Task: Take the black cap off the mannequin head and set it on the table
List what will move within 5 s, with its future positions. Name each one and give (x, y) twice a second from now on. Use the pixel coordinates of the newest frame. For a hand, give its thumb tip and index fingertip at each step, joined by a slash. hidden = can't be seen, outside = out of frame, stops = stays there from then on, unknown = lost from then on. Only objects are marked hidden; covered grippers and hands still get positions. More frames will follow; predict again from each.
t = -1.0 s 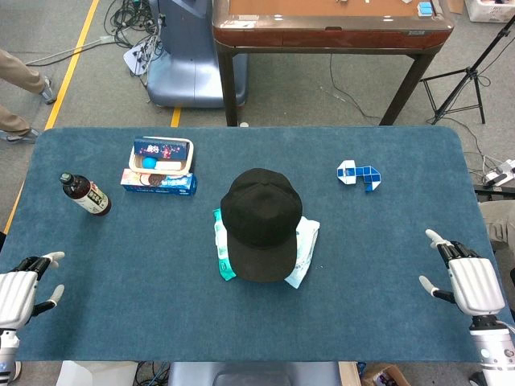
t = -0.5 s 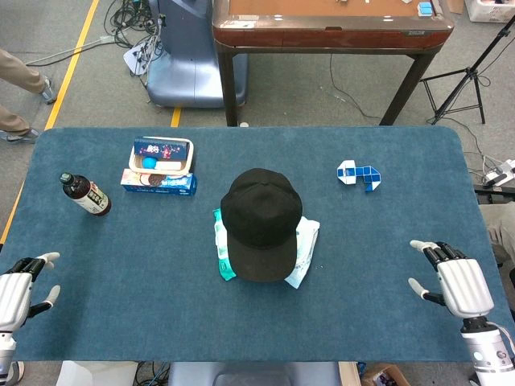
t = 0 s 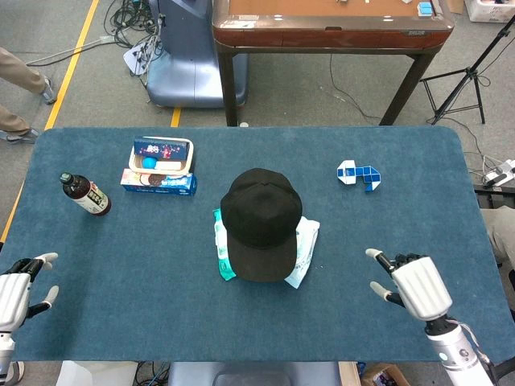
black baseball cap: (262, 224) (262, 224) (262, 224) (261, 224) (261, 223) (260, 221) (261, 220) (262, 218) (263, 217) (264, 214) (268, 209)
right robot hand: (372, 284)/(367, 252) (323, 287)/(314, 260) (295, 290)/(285, 266) (278, 285)/(271, 264) (275, 279)/(269, 255) (273, 274)/(271, 254) (266, 272)/(268, 255) (270, 267)/(270, 250) (274, 263)/(272, 246) (277, 256)/(277, 242) (282, 245)/(281, 235)

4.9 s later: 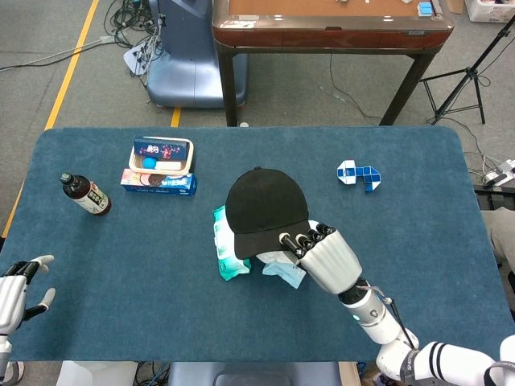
black baseball cap: (267, 211) (269, 199) (268, 185) (271, 164) (290, 143) (331, 142) (368, 165) (384, 182) (371, 208) (371, 244) (371, 244)
right robot hand: (282, 249)/(281, 238) (285, 230)/(284, 220) (287, 211)/(286, 202) (291, 195)/(288, 186) (306, 175)/(304, 165) (348, 178)/(346, 168) (380, 196)/(379, 188) (390, 210)/(390, 199) (381, 244)/(385, 223) (376, 288)/(370, 255) (398, 273)/(400, 249)

